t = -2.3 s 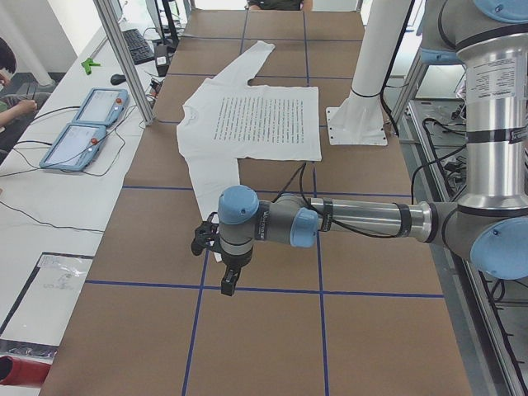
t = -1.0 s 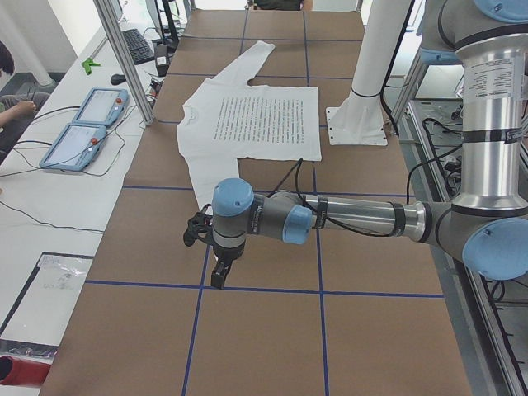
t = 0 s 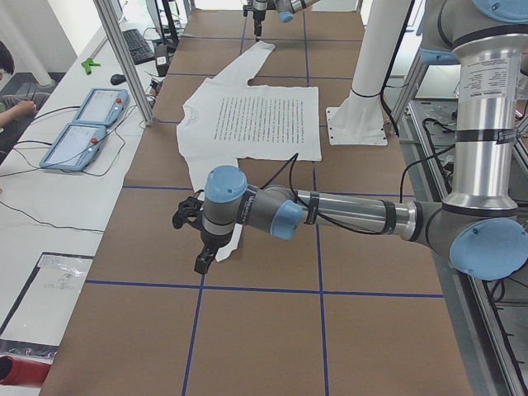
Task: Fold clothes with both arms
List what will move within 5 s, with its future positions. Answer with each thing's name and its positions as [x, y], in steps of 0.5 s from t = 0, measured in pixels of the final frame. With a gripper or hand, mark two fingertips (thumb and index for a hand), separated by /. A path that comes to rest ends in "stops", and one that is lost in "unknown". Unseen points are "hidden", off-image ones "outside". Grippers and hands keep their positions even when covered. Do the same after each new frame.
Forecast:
human hand on the left: [33, 103]/[35, 108] [33, 103]/[35, 108] [33, 103]/[35, 108] [33, 103]/[35, 108] [33, 103]/[35, 108] [33, 103]/[35, 108] [32, 102]/[35, 107] [29, 99]/[32, 104] [26, 96]/[29, 101] [25, 88]/[29, 91] [26, 77]/[31, 77]

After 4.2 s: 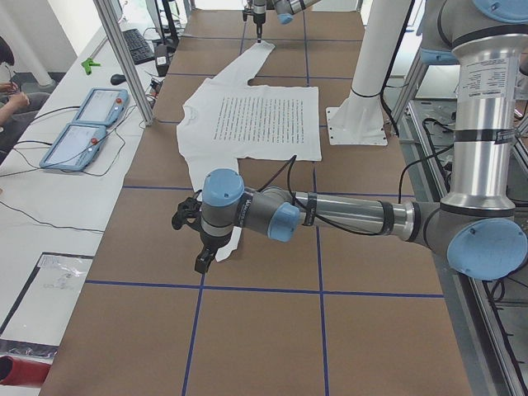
human hand on the left: [24, 94]/[28, 99] [26, 83]/[30, 85] [27, 72]/[31, 70] [31, 60]/[35, 56] [37, 46]/[40, 42] [43, 32]/[45, 28] [9, 16]/[12, 11] [2, 4]/[6, 1] outside outside outside
robot's left gripper: [204, 269]/[220, 244] [205, 270]/[220, 245] [202, 267]/[217, 242] [198, 265]/[212, 239] [199, 270]/[213, 244] [200, 274]/[214, 247] [199, 275]/[212, 248] [198, 277]/[211, 249] [191, 289]/[204, 261] [191, 291]/[202, 263] [208, 271]/[211, 244]
robot's right gripper: [259, 43]/[259, 42] [257, 40]/[257, 39] [250, 39]/[250, 39] [235, 47]/[235, 47] [222, 68]/[222, 68] [225, 94]/[225, 94] [223, 115]/[223, 115] [217, 126]/[217, 126] [219, 133]/[219, 126] [219, 117]/[221, 108] [230, 86]/[231, 75]

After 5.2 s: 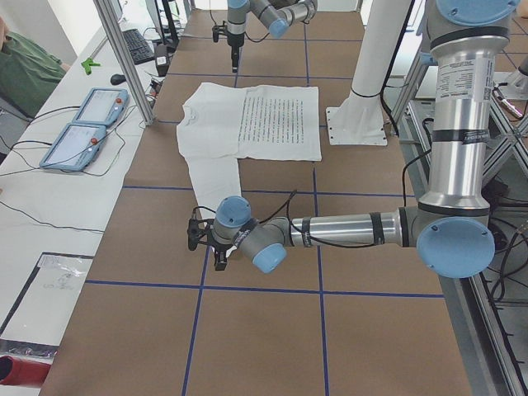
white long-sleeve printed shirt: [241, 138] [241, 138] [241, 138] [241, 138] [241, 138] [241, 138] [241, 137] [241, 136] [242, 132] [244, 128] [246, 124]
human hand on the right: outside outside outside outside outside [58, 58]/[54, 56] [61, 68]/[63, 71] [64, 76]/[71, 83] stops
robot's left gripper: [217, 264]/[217, 238] [226, 261]/[223, 237] [230, 261]/[227, 238] [230, 261]/[228, 241] [229, 255]/[228, 246] [228, 252]/[228, 247] [227, 245]/[227, 244] [220, 223]/[220, 223] [205, 169]/[205, 169] [209, 103]/[209, 103] [216, 59]/[216, 58]
robot's right gripper: [235, 72]/[235, 61] [244, 55]/[243, 45] [245, 53]/[244, 43] [245, 53]/[244, 43] [245, 53]/[244, 43] [245, 53]/[243, 43] [244, 52]/[243, 42] [247, 46]/[245, 36] [252, 42]/[250, 32] [257, 41]/[256, 31] [261, 40]/[260, 31]

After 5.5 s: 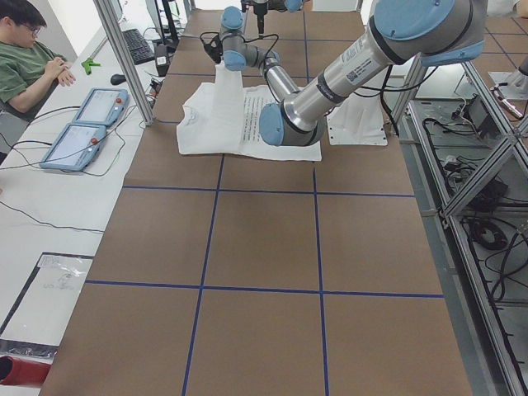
robot's left gripper: [225, 60]/[225, 60] [234, 75]/[233, 75] [243, 82]/[240, 78] [249, 96]/[240, 81] [255, 116]/[252, 98] [263, 128]/[265, 111] [268, 140]/[269, 122] [274, 137]/[275, 119] stops
robot's right gripper: [261, 39]/[260, 30] [260, 39]/[259, 30] [258, 39]/[258, 30] [256, 39]/[256, 31] [257, 45]/[258, 38] [265, 52]/[267, 45] [283, 68]/[285, 62] [301, 87]/[303, 78] [305, 95]/[306, 86] [306, 93]/[307, 83] [308, 93]/[310, 83]

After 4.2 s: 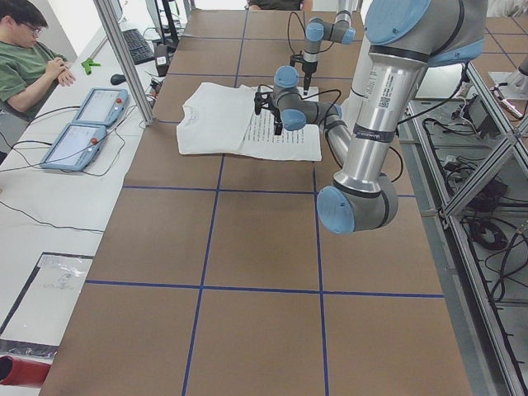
human hand on the left: [60, 59]/[68, 64] [60, 59]/[68, 64] [60, 59]/[68, 64] [60, 59]/[68, 64] [60, 59]/[68, 64] [60, 59]/[67, 65] [57, 63]/[63, 69] [53, 67]/[58, 73] [54, 67]/[60, 71] [55, 65]/[62, 68] [56, 65]/[63, 67]
robot's left gripper: [276, 134]/[276, 115] [276, 132]/[276, 114] [275, 133]/[276, 115] [275, 132]/[276, 114] [275, 132]/[276, 114] [275, 132]/[275, 114] [275, 133]/[275, 115] [277, 138]/[277, 120] [293, 143]/[289, 126] [305, 144]/[301, 128] [310, 154]/[305, 137]

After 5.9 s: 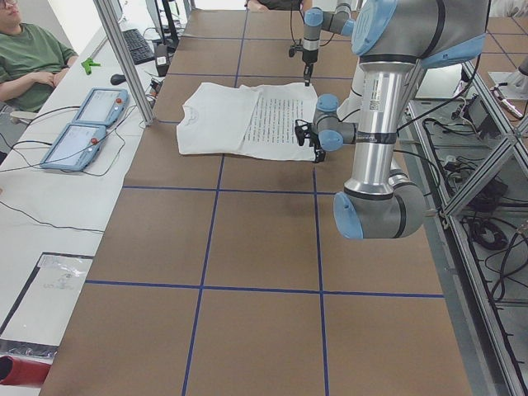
white long-sleeve printed shirt: [249, 121] [249, 121] [249, 121] [249, 121] [250, 121] [251, 120] [255, 119] [264, 119] [266, 121] [255, 124] [249, 126]
human hand on the left: [52, 75]/[56, 82] [56, 71]/[60, 77] [60, 67]/[64, 72] [57, 63]/[62, 68] [54, 68]/[59, 73] [52, 77]/[57, 81] [55, 80]/[61, 84] [75, 67]/[82, 72] [89, 59]/[97, 64] [91, 60]/[100, 65] [92, 61]/[101, 65]
human hand on the right: [56, 77]/[55, 85] [58, 74]/[55, 83] [59, 71]/[55, 80] [59, 69]/[56, 76] [62, 66]/[59, 72] [65, 63]/[63, 69] [67, 60]/[66, 66] outside outside outside outside
robot's left gripper: [316, 162]/[311, 147] [317, 162]/[313, 149] [317, 161]/[314, 152] [316, 159]/[314, 152] [315, 155]/[315, 154] [319, 145]/[319, 144] [330, 131]/[329, 130] [347, 118]/[346, 118] [323, 120]/[322, 119] [275, 131]/[274, 130] [246, 133]/[246, 132]
robot's right gripper: [307, 86]/[307, 86] [306, 86]/[306, 85] [305, 85]/[305, 85] [305, 85]/[305, 85] [304, 85]/[305, 84] [304, 80]/[304, 80] [313, 66]/[314, 65] [321, 50]/[322, 50] [294, 50]/[294, 49] [264, 54]/[264, 54] [245, 62]/[245, 62]

